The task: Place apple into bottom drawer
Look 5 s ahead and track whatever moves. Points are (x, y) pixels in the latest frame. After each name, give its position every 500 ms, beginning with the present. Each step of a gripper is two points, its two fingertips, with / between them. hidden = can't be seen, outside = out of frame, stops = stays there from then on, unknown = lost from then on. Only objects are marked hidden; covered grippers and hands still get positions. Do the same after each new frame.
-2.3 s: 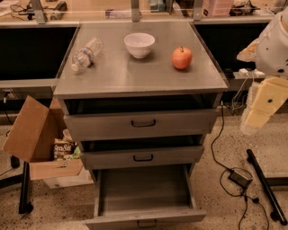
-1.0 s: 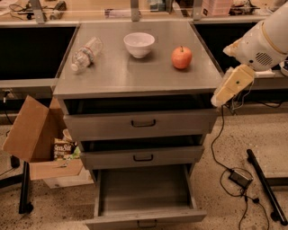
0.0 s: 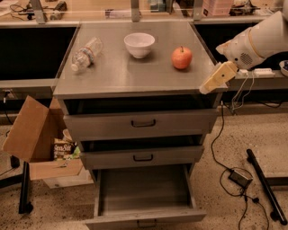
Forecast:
red apple: (182, 58) (182, 58) (182, 58) (182, 58) (182, 58) (182, 58) (180, 58) (177, 59) (175, 59) (174, 61) (172, 68)
robot gripper with yellow fingers: (202, 91)/(215, 70) (195, 83)/(209, 64) (186, 78)/(201, 60) (180, 73)/(195, 55) (175, 70)/(188, 52) (171, 68)/(183, 51) (169, 68)/(179, 52) (168, 68)/(176, 54) (166, 69)/(174, 54) (166, 71)/(173, 56) (165, 79)/(170, 62)

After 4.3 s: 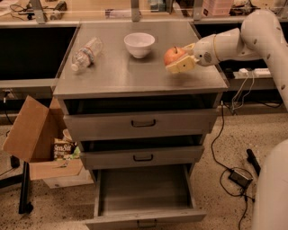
red apple: (175, 59) (173, 66) (170, 83) (169, 99) (170, 103) (175, 119) (181, 141) (184, 157) (182, 158) (180, 166) (177, 181)
robot gripper with yellow fingers: (166, 69)/(174, 54) (165, 76)/(171, 60) (165, 95)/(168, 76) (165, 113)/(166, 92) (166, 117)/(166, 96) (170, 133)/(172, 112) (174, 155)/(177, 134) (175, 168)/(179, 149) (174, 170)/(178, 151) (172, 178)/(176, 160) (170, 190)/(174, 175)

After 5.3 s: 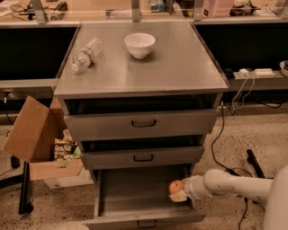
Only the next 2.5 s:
red apple: (177, 188) (174, 192) (172, 193) (170, 192) (168, 190) (171, 199)
robot gripper with yellow fingers: (171, 197)/(175, 182) (168, 201)/(172, 187) (165, 201)/(170, 189) (163, 199)/(168, 188) (161, 198)/(166, 186) (159, 202)/(165, 189)

